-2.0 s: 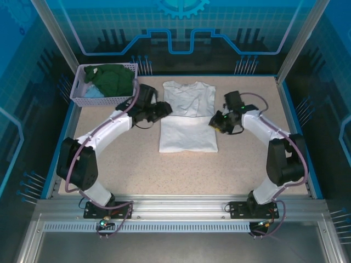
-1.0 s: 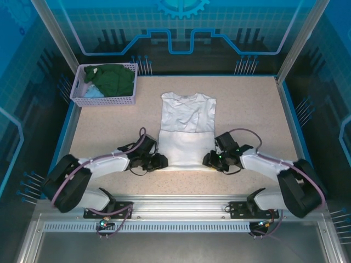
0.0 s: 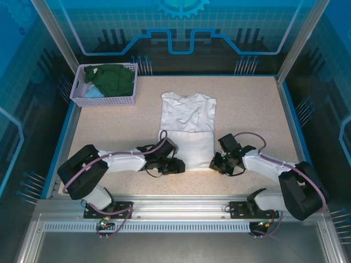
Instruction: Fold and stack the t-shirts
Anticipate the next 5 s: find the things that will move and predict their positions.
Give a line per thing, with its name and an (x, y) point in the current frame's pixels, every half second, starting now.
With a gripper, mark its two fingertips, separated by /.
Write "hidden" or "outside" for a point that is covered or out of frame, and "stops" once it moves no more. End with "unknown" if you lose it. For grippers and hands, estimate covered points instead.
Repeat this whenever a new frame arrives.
white t-shirt: (187, 133) (189, 133) (189, 133) (190, 133) (190, 133) (190, 133) (190, 133) (190, 133) (190, 133) (189, 136) (188, 143)
robot's left gripper: (176, 171)/(183, 170) (160, 146)/(168, 143) (169, 132)/(173, 131) (160, 131)/(166, 129) (156, 147)/(171, 143) (158, 171)/(165, 167) (161, 173)/(166, 170) (162, 172)/(164, 171) (163, 167)/(164, 167) (160, 170)/(160, 170) (153, 182)/(154, 182)
robot's right gripper: (212, 168)/(214, 169) (220, 160)/(224, 163) (209, 134)/(209, 134) (210, 132)/(212, 135) (215, 150)/(224, 156) (219, 161)/(229, 167) (219, 166)/(225, 169) (219, 165)/(223, 167) (220, 166)/(224, 168) (219, 170)/(219, 170) (218, 184)/(218, 184)

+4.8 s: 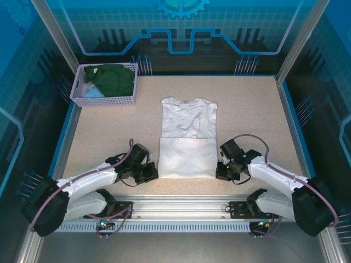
white t-shirt: (188, 139) (188, 148) (188, 141) (188, 134) (189, 127) (188, 124) (188, 124) (187, 133) (184, 144) stops
robot's left gripper: (157, 177)/(157, 177) (153, 184)/(153, 184) (158, 166)/(159, 166) (160, 132)/(160, 132) (162, 107)/(162, 107) (152, 104)/(159, 95) (175, 120)/(180, 117) (163, 155)/(169, 152) (154, 125)/(164, 119) (159, 126)/(167, 122) (161, 125)/(167, 123)
robot's right gripper: (218, 177)/(218, 177) (218, 187)/(219, 187) (221, 171)/(221, 171) (223, 139)/(223, 139) (213, 109)/(213, 109) (218, 98)/(223, 103) (197, 124)/(200, 127) (198, 152)/(203, 156) (209, 126)/(219, 130) (206, 125)/(214, 127) (208, 129)/(216, 130)

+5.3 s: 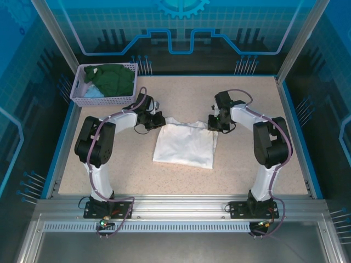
white t-shirt: (184, 144) (185, 142) (191, 134) (191, 133) (190, 133) (187, 133) (187, 133) (187, 133) (187, 133) (190, 132) (197, 127)
robot's left gripper: (164, 124)/(165, 124) (166, 119)/(166, 119) (161, 111)/(170, 108) (170, 106)/(180, 104) (170, 126)/(183, 124) (177, 125)/(184, 123) (181, 150)/(186, 148) (151, 150)/(162, 144) (130, 127)/(148, 122) (120, 147)/(140, 147) (120, 147)/(140, 147)
robot's right gripper: (210, 129)/(211, 130) (212, 125)/(212, 125) (219, 121)/(221, 122) (219, 119)/(226, 123) (206, 126)/(213, 130) (197, 139)/(199, 140) (199, 151)/(201, 152) (207, 147)/(214, 152) (188, 124)/(202, 126) (196, 126)/(211, 127) (221, 112)/(234, 114)

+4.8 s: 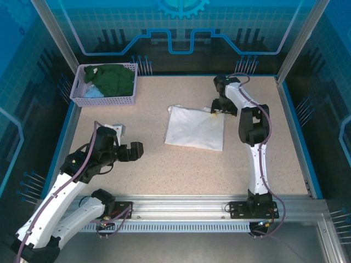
white t-shirt: (196, 128) (200, 125) (200, 125) (220, 117) (237, 109) (247, 103) (253, 100) (253, 100) (253, 99) stops
robot's left gripper: (120, 147)/(140, 147) (121, 147)/(140, 147) (121, 147)/(141, 148) (120, 147)/(140, 148) (121, 147)/(141, 148) (121, 147)/(142, 148) (121, 147)/(141, 148) (121, 147)/(141, 148) (121, 147)/(141, 148) (120, 146)/(140, 147) (105, 142)/(127, 139)
robot's right gripper: (216, 114)/(230, 116) (204, 102)/(221, 104) (188, 134)/(204, 135) (213, 123)/(228, 126) (231, 113)/(246, 114) (244, 107)/(258, 107) (246, 104)/(261, 103) (257, 101)/(270, 105) (257, 115)/(268, 118) (257, 112)/(269, 116) (246, 88)/(267, 93)

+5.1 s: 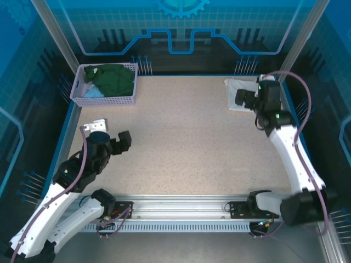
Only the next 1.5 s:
robot's left gripper: (102, 136)/(125, 133) (92, 124)/(110, 114) (101, 131)/(118, 124) (107, 127)/(124, 124)
robot's right gripper: (242, 94)/(264, 97) (228, 119)/(247, 118) (223, 122)/(240, 118) (223, 132)/(240, 127)

